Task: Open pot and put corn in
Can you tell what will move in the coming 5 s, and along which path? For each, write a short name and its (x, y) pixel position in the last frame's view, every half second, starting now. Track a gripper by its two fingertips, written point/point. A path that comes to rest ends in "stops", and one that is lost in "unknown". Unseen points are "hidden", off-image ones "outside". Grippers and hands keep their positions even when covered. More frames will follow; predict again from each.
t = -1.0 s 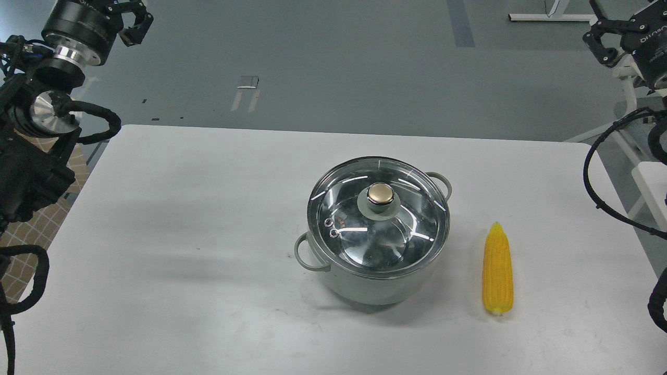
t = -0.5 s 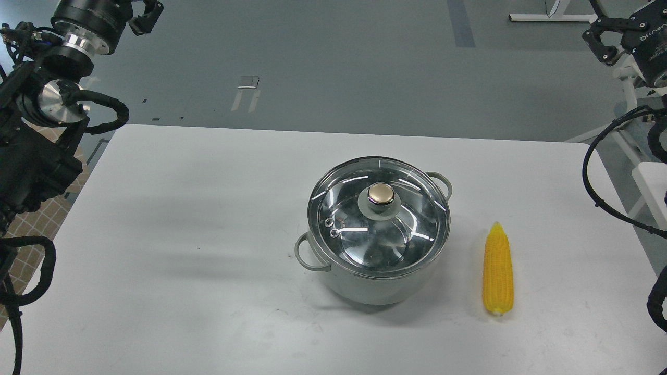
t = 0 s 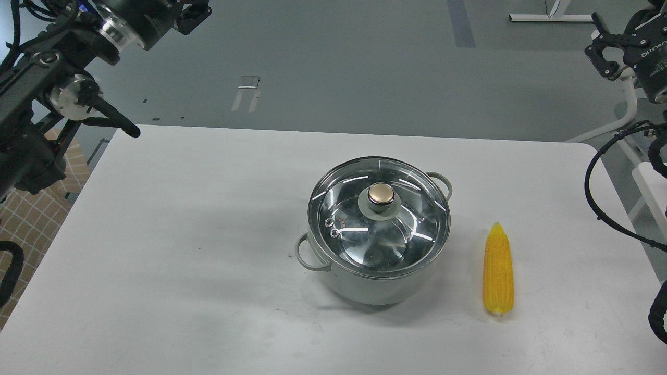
glass pot lid: (378, 216) (378, 216) (378, 216) (378, 215) (378, 215) (379, 210) (266, 188) (169, 195) (169, 230) (173, 236) (173, 237)
robot's left gripper: outside (367, 86)/(336, 67) (402, 177)/(380, 143) (395, 204)/(378, 174) (392, 207)/(379, 184) (391, 201)/(381, 184) (315, 119)/(304, 106) (177, 179)/(166, 169) (175, 213)/(161, 205) (180, 223)/(155, 210) (165, 168)/(133, 160)
robot's right gripper: outside/(601, 14) outside/(625, 23) outside/(642, 29) outside/(643, 29) outside/(642, 30) outside/(639, 32) outside/(641, 33) outside/(635, 43) outside/(636, 44) outside/(630, 51) outside/(639, 57)

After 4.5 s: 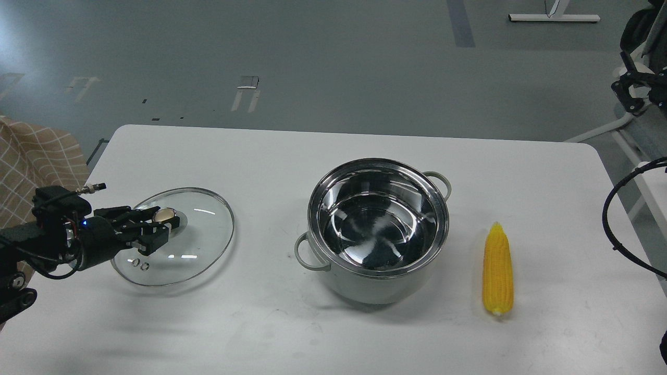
yellow corn cob: (498, 270) (498, 270) (498, 270) (498, 270) (500, 271) (514, 263) (529, 191) (479, 108) (407, 194) (389, 213) (370, 233)
robot's left gripper: (180, 223)/(155, 210) (165, 168)/(133, 160) outside outside outside outside outside outside stops
robot's right gripper: outside/(630, 51) outside/(639, 57) (662, 53)/(666, 96) (535, 188)/(575, 199) (488, 246)/(523, 252) (497, 259)/(504, 260) (545, 173)/(545, 173) (432, 104)/(432, 104) (388, 182)/(404, 180) (381, 193)/(416, 188) (399, 63)/(435, 74)

